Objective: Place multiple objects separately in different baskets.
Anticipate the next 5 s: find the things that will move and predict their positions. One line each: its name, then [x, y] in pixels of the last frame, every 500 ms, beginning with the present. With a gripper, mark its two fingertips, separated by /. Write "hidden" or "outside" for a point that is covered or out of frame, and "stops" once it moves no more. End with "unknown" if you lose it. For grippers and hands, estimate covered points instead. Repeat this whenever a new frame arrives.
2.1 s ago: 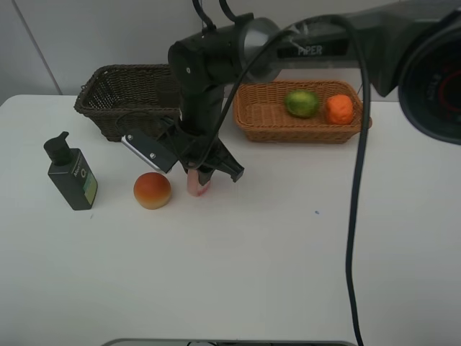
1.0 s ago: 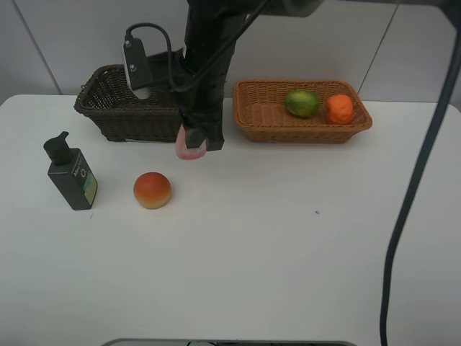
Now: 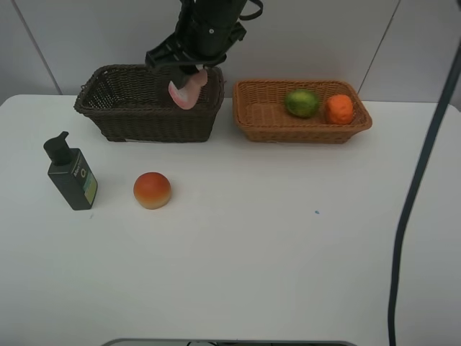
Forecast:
small pink bottle: [188, 86] [193, 80] [199, 74] [199, 86] [190, 95] [179, 96] stops
right gripper: [197, 77]/[179, 87] [202, 74]/[184, 81] [207, 71]/[190, 75] [211, 81]/[189, 82] [217, 79]/[182, 76] [234, 74]/[190, 71] [268, 82]/[224, 85] [297, 89]/[254, 97] outside outside outside

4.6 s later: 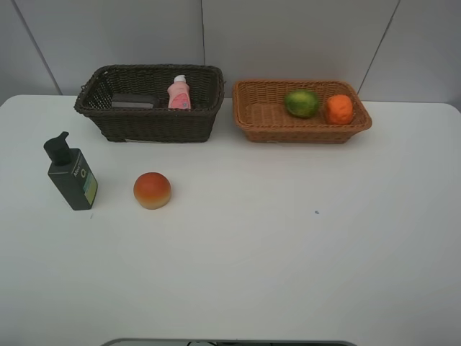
left gripper: outside outside outside outside outside outside outside outside outside [0, 146]/[40, 133] [4, 152]/[56, 139]

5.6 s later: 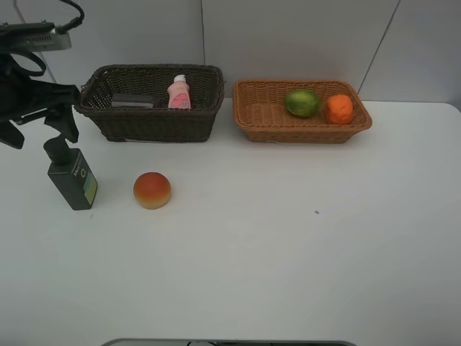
dark green pump bottle: [71, 174] [71, 174] [71, 174] [71, 174] [76, 173] [76, 159] [82, 131] [98, 85] [115, 40] [126, 64] [134, 83]
left gripper: [21, 147]/[76, 141] [41, 164]/[93, 159] [53, 172]/[102, 168] [58, 174]/[102, 172] [65, 173]/[92, 172] [64, 158]/[90, 157] [68, 131]/[95, 130] [85, 89]/[111, 87] [101, 47]/[128, 45] [116, 69]/[136, 69] [124, 83]/[141, 83]

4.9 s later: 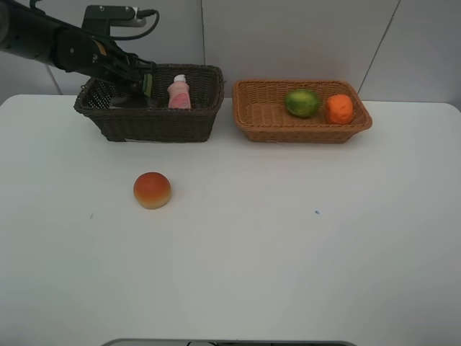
left gripper: [127, 86]/[143, 86] [114, 73]/[138, 73] [101, 61]/[133, 60] [88, 48]/[128, 47] [105, 83]/[143, 95] [109, 143]/[150, 158] [110, 170]/[154, 183] [112, 177]/[158, 183] [117, 182]/[163, 186] [125, 187]/[169, 192] [130, 195]/[173, 199]

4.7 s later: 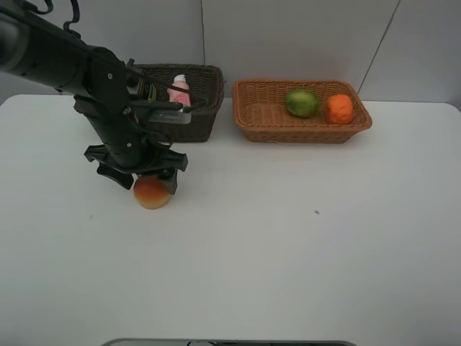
red-orange peach: [152, 190] [152, 190] [151, 190] [151, 190] [151, 189] [153, 182] [155, 176] [206, 120] [254, 72] [263, 79] [272, 86]
left gripper: [130, 189]/[174, 193] [130, 199]/[173, 204] [131, 198]/[170, 203] [132, 198]/[168, 202] [133, 196]/[167, 199] [134, 190]/[169, 193] [136, 183]/[171, 186] [190, 126]/[222, 129] [241, 76]/[269, 81] [253, 83]/[278, 90] [264, 90]/[286, 98]

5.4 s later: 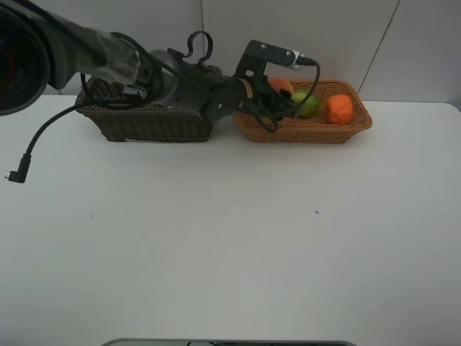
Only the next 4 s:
red-orange peach: [279, 92] [272, 95] [268, 96] [269, 93] [272, 96] [274, 105] [276, 112] stops
left gripper: [274, 96]/[292, 105] [267, 99]/[286, 108] [263, 100]/[283, 110] [262, 98]/[285, 108] [249, 89]/[278, 98] [223, 71]/[260, 81] [170, 53]/[215, 62] [92, 43]/[143, 48] outside

